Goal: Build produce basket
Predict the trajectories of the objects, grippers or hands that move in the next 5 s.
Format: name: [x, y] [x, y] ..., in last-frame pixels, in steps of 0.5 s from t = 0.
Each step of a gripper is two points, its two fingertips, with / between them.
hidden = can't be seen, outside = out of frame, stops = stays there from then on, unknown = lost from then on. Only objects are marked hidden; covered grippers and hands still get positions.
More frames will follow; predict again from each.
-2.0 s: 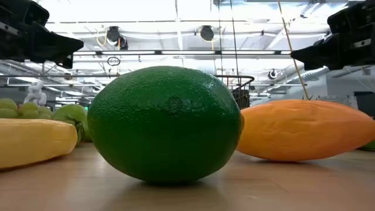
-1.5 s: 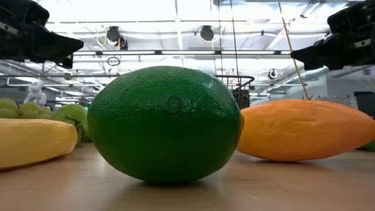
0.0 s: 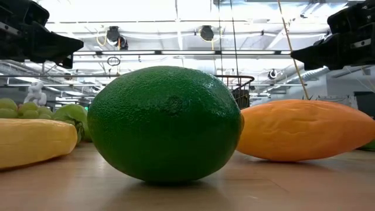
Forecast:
robot's left gripper: [82, 44]/[80, 43] [82, 44]/[80, 43] [82, 44]/[80, 43] [82, 44]/[80, 43] [88, 27]/[88, 27] outside outside outside outside outside outside
robot's right gripper: [291, 61]/[291, 61] [291, 62]/[291, 62] [291, 62]/[291, 62] [291, 61]/[291, 61] [291, 62]/[291, 62] [291, 62]/[291, 62] [291, 62]/[291, 62] [290, 46]/[290, 46] outside outside outside

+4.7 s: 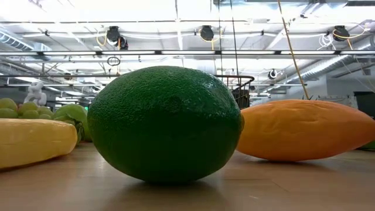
robot's left gripper: outside outside outside outside outside [108, 18]/[107, 16] [48, 37]/[39, 25] [57, 78]/[25, 69] [100, 90]/[75, 82] [118, 111]/[100, 108] [119, 130]/[102, 131]

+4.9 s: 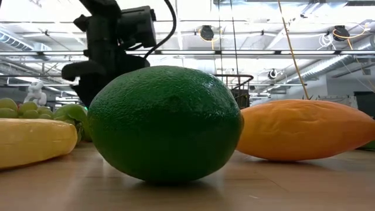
light green pear: [75, 123] [70, 123] [66, 123] [61, 122] [57, 122] [54, 122] [52, 122] stops
robot's left gripper: [117, 128]/[100, 128] [122, 126]/[106, 128] [109, 125]/[90, 127] [101, 140]/[87, 143] [94, 145]/[89, 146] [89, 139]/[89, 139] [96, 106]/[96, 106] [90, 57]/[90, 57] [48, 71]/[40, 68] [70, 108]/[25, 105] [68, 128]/[34, 131]

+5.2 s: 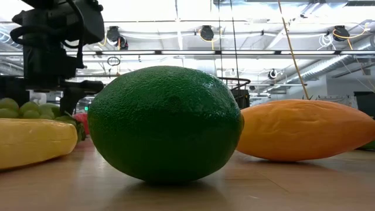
light green pear: [49, 122] [45, 122] [41, 122] [54, 122] [82, 122] [91, 122] [93, 121] stops
robot's left gripper: [61, 135]/[29, 138] [52, 143]/[33, 145] [38, 146]/[37, 146] [57, 134]/[57, 134] [88, 101]/[88, 101] [134, 37]/[134, 37] outside [119, 25]/[112, 23] [98, 73]/[77, 69] [72, 84]/[53, 79] [88, 90]/[84, 89]

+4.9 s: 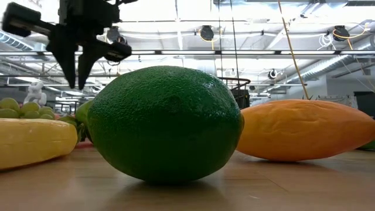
light green pear: [94, 121] [94, 121] [99, 121] [84, 121] [69, 121] [73, 122] [67, 122] [67, 122] [74, 122] stops
robot's left gripper: [80, 89]/[74, 88] [103, 96]/[98, 95] [106, 105]/[101, 104] [94, 87]/[88, 86] [102, 114]/[79, 114] [98, 128]/[85, 129] [98, 141]/[85, 143] [94, 147]/[82, 148] [98, 134]/[78, 135] [86, 130]/[66, 130] [86, 106]/[74, 104]

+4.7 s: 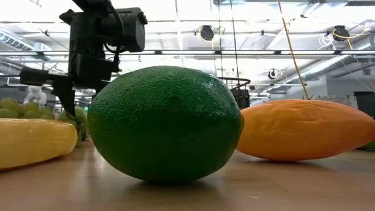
light green pear: [75, 123] [74, 122] [74, 122] [74, 122] [74, 122] [74, 122] [74, 122] [74, 122] [74, 122] [75, 121] [83, 109]
robot's left gripper: [90, 130]/[72, 130] [74, 90]/[71, 87] [27, 107]/[26, 106] [9, 119]/[9, 120] [21, 138]/[23, 142] [24, 142]/[27, 144] [32, 141]/[34, 143] [37, 140]/[39, 143] [35, 140]/[36, 143] [31, 142]/[31, 142] [34, 140]/[34, 140]

